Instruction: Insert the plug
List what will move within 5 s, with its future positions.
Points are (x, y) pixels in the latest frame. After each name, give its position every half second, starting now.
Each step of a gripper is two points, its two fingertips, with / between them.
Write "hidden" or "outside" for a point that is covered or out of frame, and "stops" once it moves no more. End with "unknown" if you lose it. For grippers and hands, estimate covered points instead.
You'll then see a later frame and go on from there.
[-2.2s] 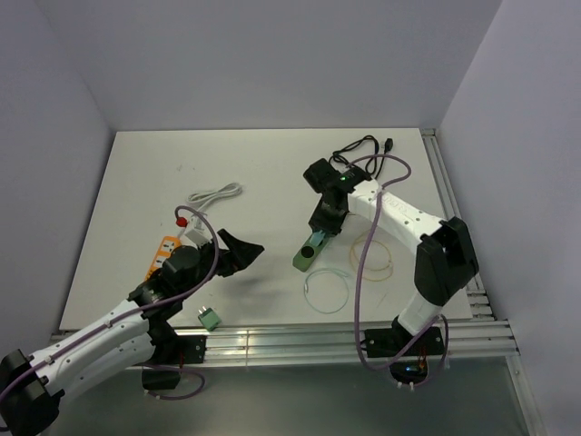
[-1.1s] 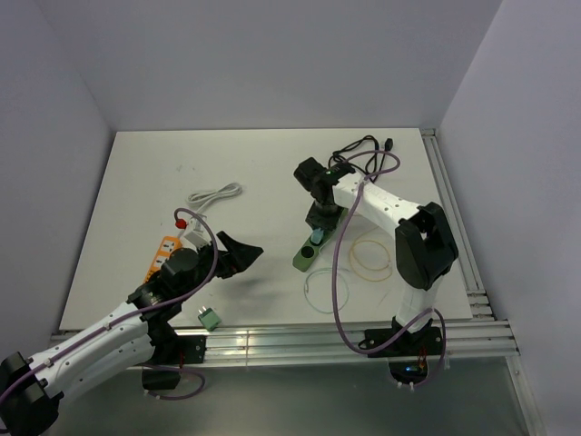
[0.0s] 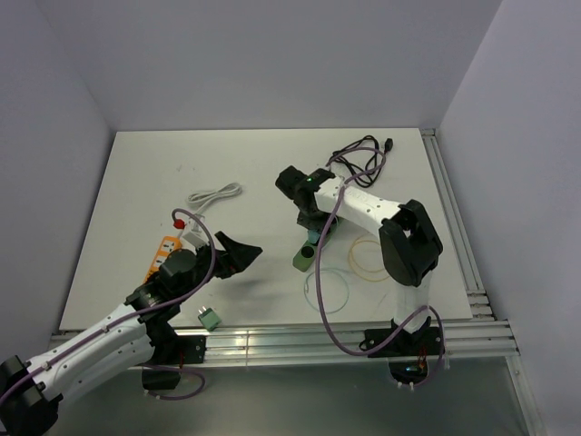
green plug adapter: (210, 319) (210, 319) (210, 319) (210, 319) (210, 319) (210, 319) (210, 319) (210, 319) (218, 306) (232, 282) (256, 259)
robot's left gripper: (244, 253)/(260, 248) (241, 253)/(257, 249) (239, 256)/(255, 251) (236, 255)/(255, 250) (219, 259)/(245, 246) (191, 306)/(217, 281) (190, 324)/(214, 301) (191, 325)/(212, 307) (206, 317)/(213, 311) (223, 287)/(234, 280) (258, 248)/(267, 242)
robot's right gripper: (312, 229)/(321, 233) (314, 234)/(321, 238) (312, 235)/(320, 238) (300, 237)/(324, 245) (278, 244)/(308, 250) (290, 265)/(317, 271) (296, 267)/(321, 274) (296, 267)/(322, 275) (296, 267)/(321, 275) (305, 273)/(329, 274) (308, 259)/(336, 263)

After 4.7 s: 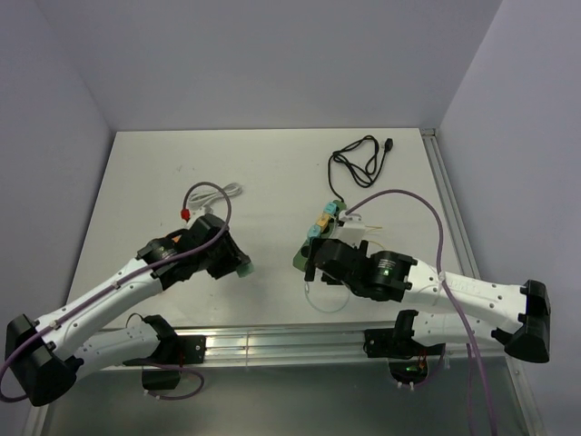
green plug adapter: (243, 267) (268, 251) (284, 243) (288, 244) (288, 244) (289, 245) (290, 246) (305, 237) (305, 242) (305, 247) (307, 247)
robot's left gripper: (237, 266)/(247, 260) (269, 243)/(277, 236) (277, 243)/(282, 232) (282, 247)/(286, 235) (282, 249)/(286, 237) (281, 250)/(285, 238) (279, 257)/(289, 235) (234, 252)/(253, 232) (211, 251)/(228, 235) (212, 252)/(231, 237) (216, 252)/(235, 238)
robot's right gripper: (307, 266)/(338, 267) (304, 257)/(325, 258) (280, 259)/(300, 255) (283, 251)/(296, 247) (282, 250)/(295, 247) (283, 250)/(293, 248) (285, 251)/(294, 250) (300, 244)/(309, 246) (297, 242)/(306, 244) (300, 248)/(309, 251) (304, 242)/(312, 246)

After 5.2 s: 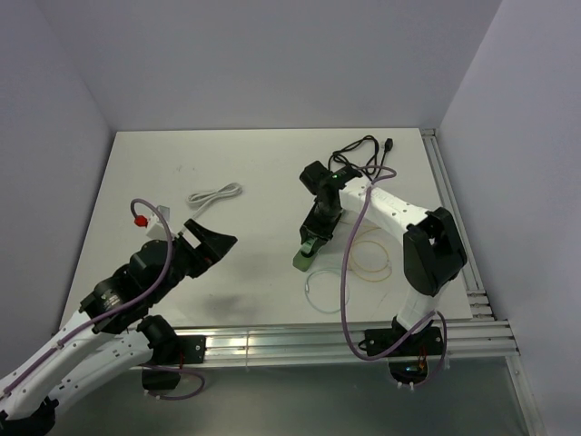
robot's left gripper: (215, 252)/(234, 238) (216, 251)/(235, 238) (219, 252)/(239, 239) (219, 252)/(238, 239) (220, 253)/(239, 241) (221, 254)/(240, 241) (215, 254)/(234, 241) (212, 254)/(231, 241) (213, 253)/(232, 240) (214, 255)/(236, 242) (237, 277)/(258, 266)
robot's right gripper: (304, 244)/(312, 248) (306, 246)/(313, 251) (302, 246)/(310, 251) (302, 244)/(309, 249) (304, 243)/(311, 247) (303, 246)/(310, 251) (302, 250)/(310, 254) (302, 250)/(309, 254) (301, 247)/(309, 251) (285, 245)/(310, 250) (288, 257)/(312, 261)

